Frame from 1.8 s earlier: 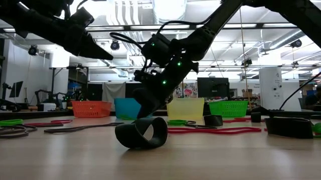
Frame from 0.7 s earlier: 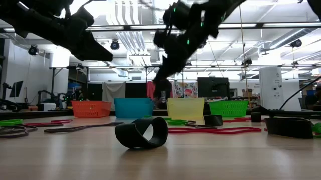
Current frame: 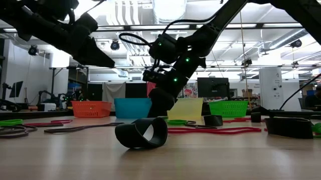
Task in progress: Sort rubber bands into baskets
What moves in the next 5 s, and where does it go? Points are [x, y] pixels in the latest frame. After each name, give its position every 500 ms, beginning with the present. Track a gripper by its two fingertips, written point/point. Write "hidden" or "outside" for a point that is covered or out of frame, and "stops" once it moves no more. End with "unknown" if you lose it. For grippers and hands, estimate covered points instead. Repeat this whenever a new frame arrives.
green rubber band: [156, 118] [156, 118] [151, 118] [146, 120] hidden hidden hidden [159, 73] [175, 83] hidden hidden
robot's left gripper: [114, 66]/[114, 64] [118, 69]/[118, 67] [118, 67]/[119, 65] [119, 63]/[120, 61] [119, 64]/[120, 62] [116, 70]/[116, 68] [117, 69]/[117, 67] [117, 70]/[118, 68] [120, 68]/[121, 66] [119, 69]/[120, 66] [104, 86]/[104, 78]
robot's right gripper: [150, 123]/[153, 119] [152, 121]/[152, 121] [153, 71]/[153, 71] [156, 72]/[156, 72] [148, 87]/[148, 87] [143, 113]/[144, 112] [141, 128]/[141, 128] [150, 79]/[150, 79] [177, 81]/[177, 81] [179, 87]/[182, 87] [173, 79]/[178, 81]

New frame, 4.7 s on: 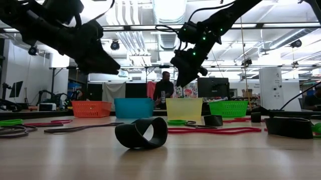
thin red rubber band: [49, 123] [49, 123] [49, 123] [49, 123] [49, 123] [48, 122] [48, 122] [61, 112] [91, 86] [121, 60] [134, 56]
robot's left gripper: [117, 73]/[119, 68] [69, 94]/[70, 86] [38, 93]/[40, 88] [37, 103]/[41, 101] [35, 111]/[39, 110] [57, 113]/[61, 114] [57, 125]/[60, 128] [68, 119]/[68, 119] [102, 66]/[102, 66] [128, 40]/[128, 40] [144, 39]/[144, 39]
robot's right gripper: [179, 85]/[182, 85] [170, 75]/[173, 77] [175, 79]/[177, 80] [180, 75]/[182, 77] [192, 82]/[193, 83] [199, 68]/[200, 71] [199, 58]/[200, 61] [197, 67]/[199, 70] [176, 61]/[177, 63] [148, 44]/[150, 50] [132, 48]/[135, 52]

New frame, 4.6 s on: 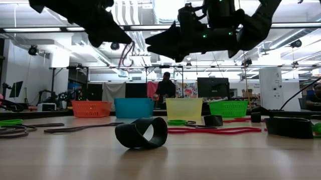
thin red rubber band: [127, 55] [136, 56] [150, 60] [185, 75] [221, 90] hidden hidden hidden hidden hidden hidden
robot's left gripper: [131, 42]/[131, 42] [144, 40]/[144, 40] [139, 40]/[141, 36] [125, 48]/[128, 45] [124, 57]/[127, 55] [125, 57]/[127, 55] [127, 64]/[129, 62] [119, 69]/[121, 60] [80, 70]/[80, 56] [58, 74]/[59, 62] [62, 79]/[58, 74]
robot's right gripper: [145, 43]/[147, 49] [133, 50]/[134, 52] [139, 58]/[139, 58] [186, 67]/[186, 67] [216, 88]/[216, 88] [222, 98]/[222, 98] [219, 98]/[221, 97] [201, 86]/[205, 86] [183, 56]/[185, 57] [185, 66]/[187, 66] [187, 67]/[189, 67]

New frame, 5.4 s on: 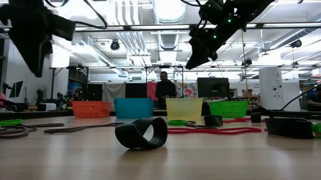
thin dark rubber band: [16, 129] [16, 129] [16, 129] [16, 129] [40, 127] [64, 125] [79, 124] stops
robot's left gripper: [38, 76]/[34, 72] [50, 83]/[45, 76] [53, 104]/[47, 101] [48, 118]/[43, 118] [49, 130]/[48, 131] [87, 87]/[87, 87] [106, 44]/[106, 44] [89, 93]/[88, 93] [84, 125]/[83, 129] [83, 123]/[83, 123] [99, 69]/[99, 69]
robot's right gripper: [187, 68]/[189, 69] [191, 76]/[192, 77] [192, 77]/[193, 78] [190, 76]/[192, 76] [188, 73]/[189, 74] [182, 69]/[183, 70] [158, 63]/[159, 64] [158, 67]/[160, 69] [158, 67]/[160, 69] [159, 68]/[160, 70] [160, 71]/[162, 73]

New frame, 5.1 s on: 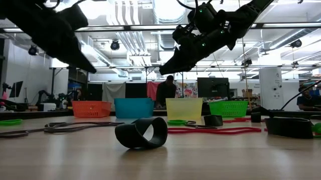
thin dark rubber band: [79, 124] [79, 124] [79, 124] [80, 123] [90, 87] [98, 69] [87, 89] [84, 98] hidden hidden hidden
robot's left gripper: [95, 72]/[95, 72] [84, 106]/[84, 107] [84, 129]/[84, 131] [89, 122]/[89, 122] [102, 81]/[102, 81] [99, 58]/[99, 58] [91, 86]/[91, 86] [90, 92]/[92, 92] [102, 87]/[106, 86] [121, 65]/[123, 64] [124, 57]/[125, 57]
robot's right gripper: [160, 71]/[162, 73] [160, 71]/[161, 73] [160, 71]/[161, 73] [160, 71]/[162, 73] [160, 71]/[162, 73] [160, 70]/[161, 72] [160, 71]/[161, 72] [160, 70]/[162, 73] [168, 81]/[170, 85] [180, 92]/[180, 94] [176, 90]/[176, 91]

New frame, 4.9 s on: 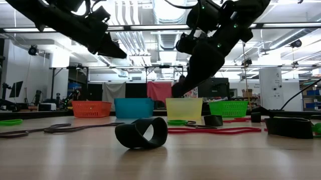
wide black rubber band: [213, 120] [213, 120] [213, 120] [211, 120] [200, 98] [186, 71] [172, 44] [160, 44] [159, 42] [159, 45] [159, 47]
robot's left gripper: [124, 57]/[126, 56] [125, 55]/[127, 54] [125, 55]/[127, 55] [125, 55]/[127, 54] [125, 56]/[127, 54] [127, 48]/[128, 47] [134, 33]/[135, 33] [145, 42]/[147, 41] [154, 44]/[155, 44] [158, 42]/[159, 41] [158, 44]/[158, 44]
robot's right gripper: [179, 92]/[179, 93] [184, 98]/[184, 98] [219, 98]/[213, 99] [221, 128]/[214, 124] [214, 116]/[213, 116] [195, 56]/[195, 56] [174, 41]/[174, 41] [163, 49]/[164, 49] [162, 48]/[162, 48] [163, 54]/[163, 54] [163, 52]/[163, 52]

